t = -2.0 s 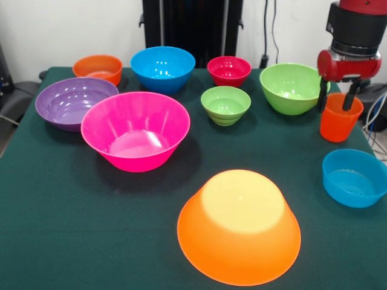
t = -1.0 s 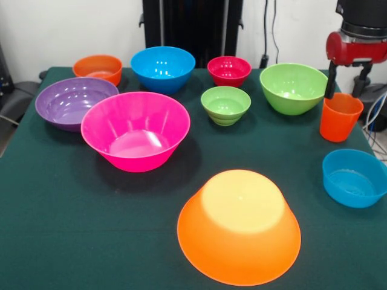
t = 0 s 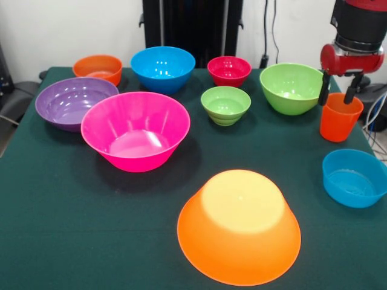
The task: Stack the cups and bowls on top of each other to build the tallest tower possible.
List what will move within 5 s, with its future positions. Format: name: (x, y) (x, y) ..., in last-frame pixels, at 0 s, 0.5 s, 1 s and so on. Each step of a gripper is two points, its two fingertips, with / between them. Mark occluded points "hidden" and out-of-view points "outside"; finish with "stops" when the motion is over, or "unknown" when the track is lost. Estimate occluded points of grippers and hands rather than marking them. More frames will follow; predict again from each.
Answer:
orange cup: (341, 117) (341, 117) (340, 113) (337, 108) (338, 110) (338, 111) (337, 111) (343, 112) (328, 104) (293, 84) (231, 66)
gripper: (345, 103)/(327, 104) (340, 106)/(323, 108) (329, 110)/(313, 111) (327, 114)/(311, 115) (327, 117)/(311, 118) (327, 118)/(311, 118) (325, 118)/(320, 118) (327, 117)/(327, 117) (322, 115)/(322, 115) (283, 94)/(283, 94) (208, 65)/(208, 65)

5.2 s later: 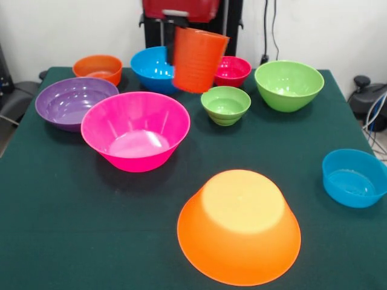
orange cup: (199, 60) (149, 59) (158, 69) (164, 94) (152, 120) (179, 134) (209, 148) (243, 168) (274, 182) (278, 174) (265, 164)
gripper: (181, 65)/(181, 65) (127, 65)/(127, 65) (141, 67)/(141, 67) (143, 99)/(143, 99) (133, 127)/(133, 127) (165, 143)/(165, 143) (188, 155)/(188, 155) (220, 180)/(220, 180) (258, 196)/(258, 196) (259, 179)/(259, 179) (244, 174)/(244, 174)

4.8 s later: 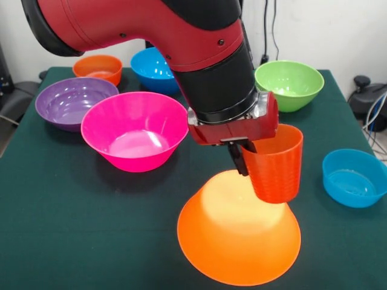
orange cup: (273, 163) (254, 166) (243, 169) (233, 173) (230, 181) (234, 185) (242, 182) (238, 173) (229, 170) (226, 177) (233, 182)
gripper: (253, 174)/(253, 174) (233, 176)/(233, 176) (219, 176)/(219, 176) (212, 178)/(212, 178) (207, 188)/(207, 188) (209, 190)/(209, 190) (218, 188)/(218, 188) (215, 178)/(215, 178) (205, 174)/(205, 174) (204, 182)/(204, 182) (210, 187)/(210, 187)

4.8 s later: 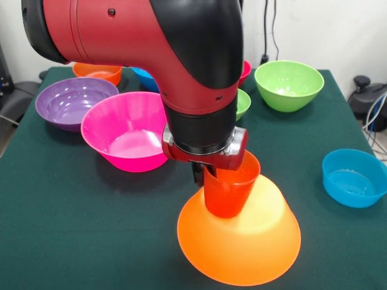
orange cup: (230, 182) (236, 182) (242, 182) (232, 188) stops
gripper: (206, 186)/(206, 186) (213, 186)/(213, 186) (218, 185)/(218, 185) (232, 187)/(205, 181) (224, 188)/(198, 179) (220, 192)/(193, 183) (235, 190)/(207, 181) (253, 165)/(222, 157) (260, 132)/(229, 125) (243, 83)/(211, 76) (118, 34)/(91, 25)

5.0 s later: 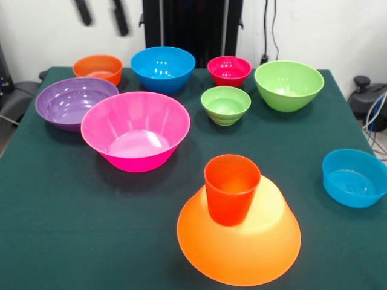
gripper: (118, 34)/(91, 25) (61, 29)/(36, 20) (77, 34)/(51, 27) (94, 41)/(68, 35) (94, 61)/(70, 55) (89, 71)/(66, 64) (88, 71)/(64, 64) (100, 69)/(76, 63) (101, 65)/(76, 60) (92, 68)/(68, 63) (105, 93)/(82, 89)

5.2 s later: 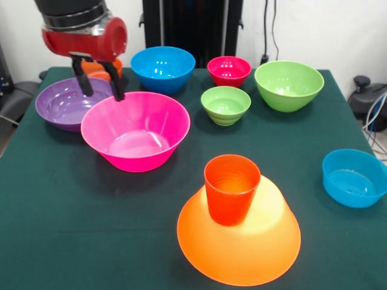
gripper: (117, 99)/(94, 95) (158, 85)/(133, 84) (206, 61)/(180, 63) (224, 68)/(198, 71) (237, 87)/(213, 91) (251, 95)/(228, 98) (253, 102)/(231, 105) (236, 104)/(215, 106) (217, 106)/(196, 106) (213, 111)/(192, 111) (218, 112)/(198, 112)

